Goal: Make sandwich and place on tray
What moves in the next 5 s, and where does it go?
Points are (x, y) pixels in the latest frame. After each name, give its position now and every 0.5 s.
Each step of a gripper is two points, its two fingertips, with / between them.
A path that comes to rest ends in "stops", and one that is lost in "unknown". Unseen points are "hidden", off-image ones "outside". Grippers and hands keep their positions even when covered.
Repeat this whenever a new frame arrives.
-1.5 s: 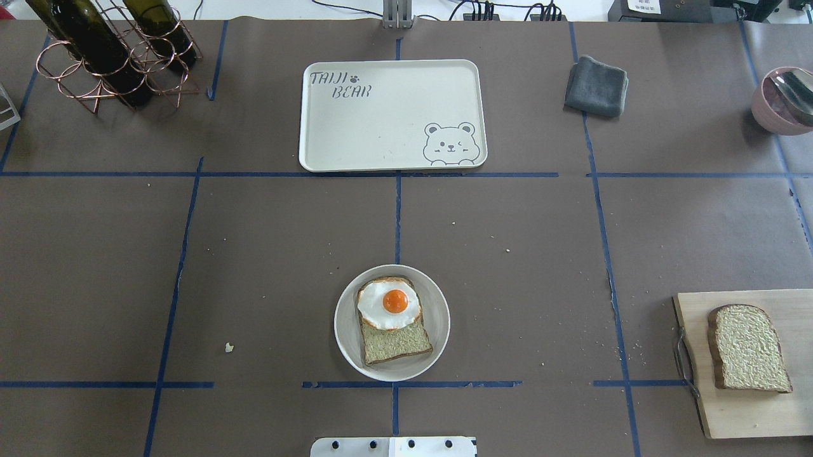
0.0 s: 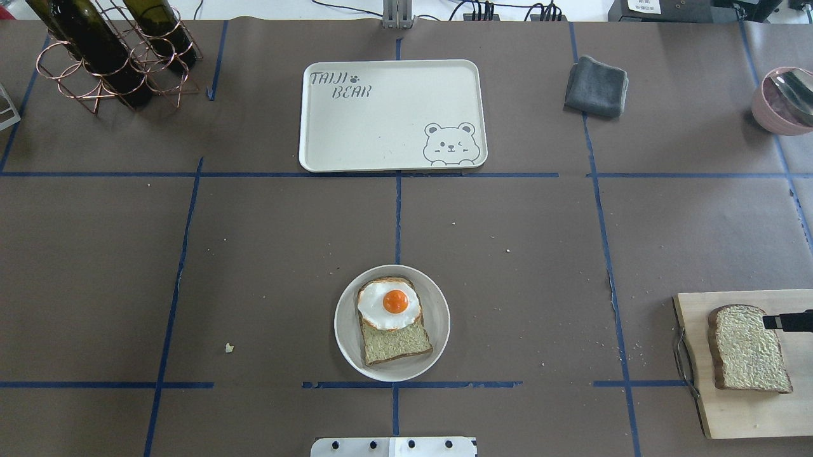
plain bread slice: (748, 349) (748, 349) (746, 350) (740, 353) (733, 355) (719, 348) (678, 312) (600, 285) (496, 268) (420, 285) (400, 308)
robot's right gripper: (765, 322)/(794, 319) (759, 326)/(783, 323) (757, 326)/(774, 324) (764, 325)/(764, 325) (756, 328)/(756, 328) (737, 317)/(737, 317) (709, 288)/(710, 288) (627, 231)/(627, 231) (516, 218)/(517, 218) (436, 255)/(437, 255) (418, 276)/(419, 276)

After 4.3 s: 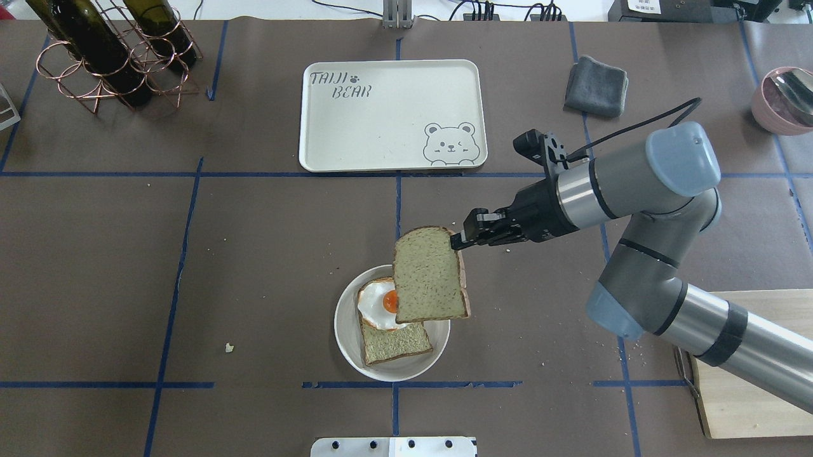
plain bread slice: (429, 275) (403, 303) (392, 318) stops
robot's left gripper: outside outside outside outside outside outside outside outside (35, 144)/(68, 167) (174, 218)/(213, 224) (277, 283)/(318, 279)
robot's right gripper: (454, 243)/(455, 243) (422, 272)/(423, 272) (412, 288)/(412, 288) (413, 290)/(413, 290) (417, 271)/(436, 271) (451, 222)/(492, 227) (549, 176)/(592, 170) (719, 168)/(758, 151) outside outside outside

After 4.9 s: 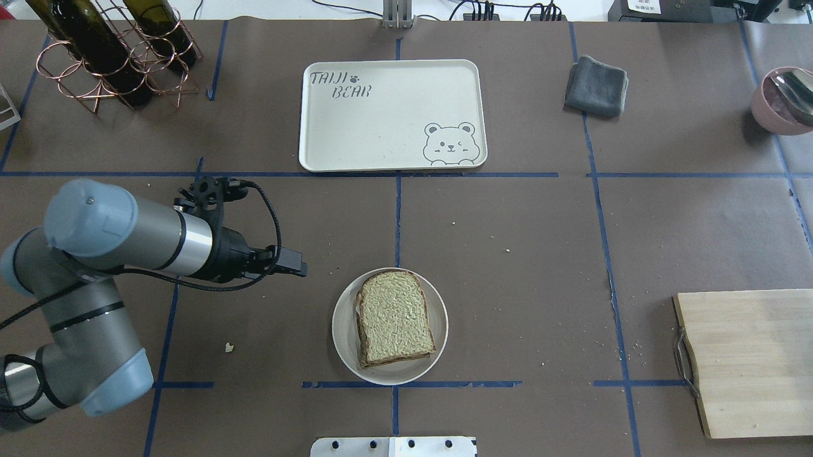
plain bread slice: (395, 317) (395, 317) (397, 317) (400, 317) (403, 316) (406, 289) (400, 212) (401, 133) (404, 102) stops
round white plate: (390, 326) (390, 326) (392, 326) (395, 326) (398, 325) (401, 298) (393, 220) (391, 141) (395, 109) stops
bread slice with egg topping: (391, 325) (391, 325) (394, 325) (396, 324) (399, 323) (402, 296) (395, 219) (395, 139) (398, 108) stops
robot's left gripper: (261, 272)/(302, 269) (318, 298)/(340, 294) (330, 314)/(351, 311) (338, 324)/(351, 322) (345, 328)/(347, 328) (347, 308)/(349, 308) (337, 228)/(339, 228) (340, 148)/(341, 148) (349, 112)/(350, 112) (344, 109)/(352, 107) (314, 88)/(353, 82)

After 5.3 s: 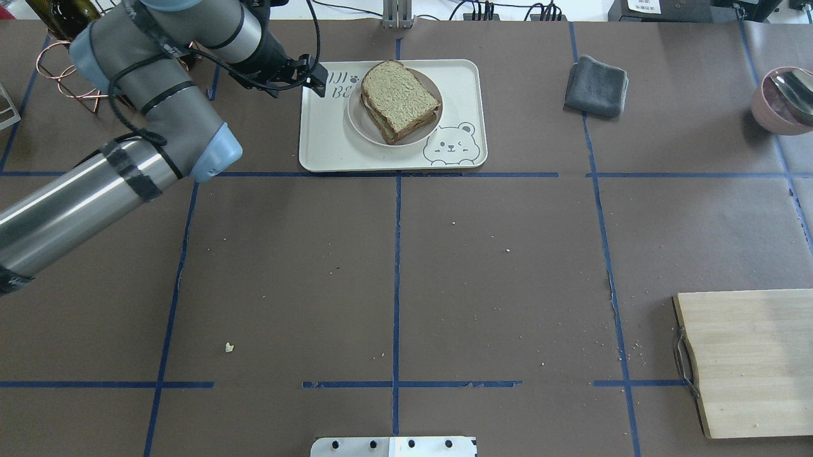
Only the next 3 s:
robot's left gripper: (280, 93)/(322, 92) (146, 72)/(195, 87) outside outside outside stops

